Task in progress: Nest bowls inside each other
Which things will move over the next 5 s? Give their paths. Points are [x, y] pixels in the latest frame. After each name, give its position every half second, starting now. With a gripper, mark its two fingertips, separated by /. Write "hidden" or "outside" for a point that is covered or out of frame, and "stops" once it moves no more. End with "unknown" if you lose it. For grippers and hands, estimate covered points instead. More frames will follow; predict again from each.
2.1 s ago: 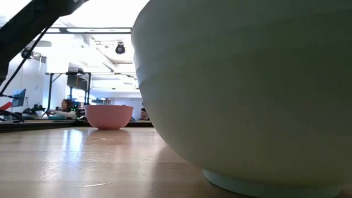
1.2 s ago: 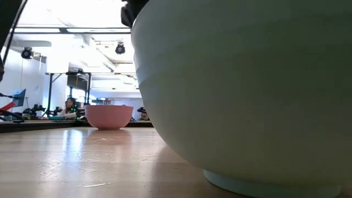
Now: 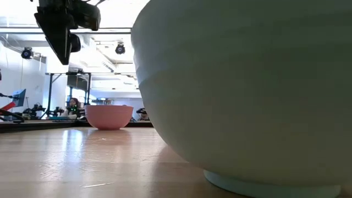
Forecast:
robot's left gripper: [65, 62]/[62, 57] [61, 67]/[57, 62] [60, 68]/[57, 63] [64, 67]/[61, 62] [76, 64]/[74, 58] [82, 62]/[80, 55] [64, 74]/[62, 69] [55, 83]/[51, 79] [54, 82]/[50, 77] [54, 82]/[51, 77] [63, 79]/[60, 74]
robot's right gripper: [271, 96]/[268, 97] [281, 121]/[278, 121] [286, 116]/[282, 117] [292, 117]/[292, 117] [249, 56]/[249, 56] [194, 37]/[194, 37] [198, 65]/[198, 65] [199, 77]/[199, 78] [196, 80]/[197, 80] [189, 69]/[196, 76] [193, 58]/[195, 61]

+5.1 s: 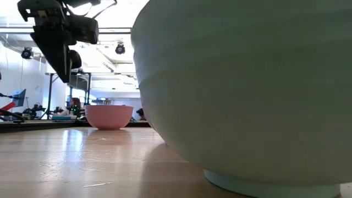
robot's left gripper: [66, 78]/[62, 73] [69, 76]/[69, 70] [82, 71]/[84, 64] [83, 71]/[84, 64] [81, 75]/[79, 69] [80, 74]/[78, 68] [80, 74]/[78, 68] [80, 74]/[78, 68] [75, 73]/[72, 66] stops
robot's right gripper: [195, 67]/[196, 69] [201, 98]/[200, 98] [204, 116]/[203, 116] [205, 65]/[205, 65] [203, 11]/[203, 11] outside [205, 14]/[205, 14] [197, 22]/[197, 22] [202, 31]/[202, 31] [200, 44]/[199, 44] [198, 33]/[192, 39]

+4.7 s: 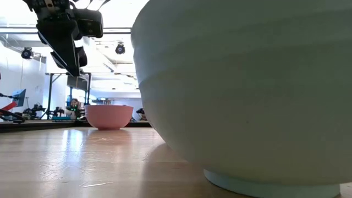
robot's right gripper: [198, 43]/[196, 45] [196, 21]/[190, 27] [195, 20]/[195, 20] [197, 28]/[197, 28] outside outside/[332, 24] outside outside [271, 21]/[271, 21] [194, 40]/[194, 40] [194, 58]/[194, 58]

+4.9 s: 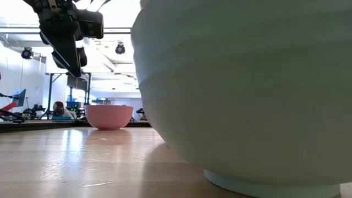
cream bowl: [186, 14] hidden hidden hidden hidden hidden [184, 16] [185, 23] hidden hidden hidden
robot's left gripper: [77, 73]/[75, 67] [77, 73]/[75, 67] [77, 73]/[74, 67] [81, 70]/[79, 65] [82, 68]/[80, 63] [84, 70]/[83, 64] [88, 70]/[87, 65] [88, 70]/[87, 65] [88, 71]/[87, 66] [88, 71]/[87, 66] [108, 60]/[108, 58]
robot's right gripper: [192, 54]/[192, 54] [193, 66]/[193, 67] [183, 45]/[190, 52] [183, 33]/[187, 39] [190, 52]/[190, 52] [203, 25]/[203, 25] [192, 39]/[192, 39] [195, 52]/[195, 52] [196, 52]/[196, 53] [193, 50]/[197, 56] [197, 22]/[200, 28]

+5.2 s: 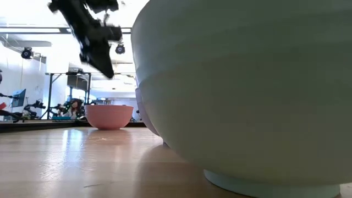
pink bowl: [109, 117] [109, 117] [114, 87] [132, 15] hidden hidden [186, 6] [187, 12] [188, 19] [188, 23] [188, 24]
robot's left gripper: [109, 79]/[110, 77] [112, 106]/[114, 104] [111, 93]/[111, 93] outside outside outside [136, 22]/[136, 22] [152, 1]/outside [143, 0]/outside outside outside
robot's right gripper: [208, 24]/[210, 28] [239, 23]/[240, 27] [253, 22]/[254, 26] [249, 36]/[250, 39] [253, 36]/[254, 39] [261, 39]/[262, 42] [266, 37]/[266, 40] [267, 35]/[267, 39] [266, 36]/[267, 39] [267, 35]/[268, 38] [284, 11]/[282, 18]

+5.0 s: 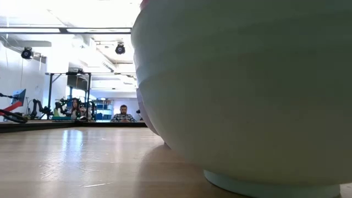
pink bowl: [188, 24] [188, 24] [188, 24] [188, 24] [188, 24] [188, 24] [188, 24] [187, 25] [187, 23] [182, 20] [179, 19]
pale green bowl: [256, 90] [256, 90] [256, 90] [276, 43] hidden hidden hidden hidden hidden hidden hidden
lavender bowl: [187, 112] [187, 112] [187, 112] [187, 112] [187, 112] [187, 112] [187, 112] [186, 112] [186, 112] [179, 112] [176, 112]
cream bowl: hidden hidden hidden hidden [187, 92] [187, 92] [187, 92] [186, 92] [186, 92] [179, 92] [176, 92]
blue-grey bowl: hidden hidden hidden hidden [187, 83] [187, 83] [187, 83] [186, 83] [186, 83] [179, 82] [176, 82]
black bowl: hidden hidden hidden hidden [187, 70] [187, 70] [187, 70] [186, 70] [186, 70] [179, 69] [176, 69]
black bowl: hidden hidden hidden hidden [187, 58] [187, 58] [187, 58] [186, 58] [186, 58] [179, 57] [176, 57]
black bowl: hidden hidden hidden hidden [187, 46] [187, 46] [187, 46] [186, 46] [186, 45] [180, 43] [177, 43]
cream bowl: hidden hidden hidden hidden [187, 35] [187, 35] [187, 35] [186, 35] [187, 34] [181, 31] [178, 31]
robot's right gripper: [284, 11]/[282, 18] outside/[245, 2] [251, 41]/[263, 59] [296, 107]/[306, 114] outside [204, 5]/[204, 5] [196, 14]/[196, 14] [193, 36]/[193, 36] [197, 45]/[197, 45] [194, 50]/[194, 51] [185, 40]/[190, 47]

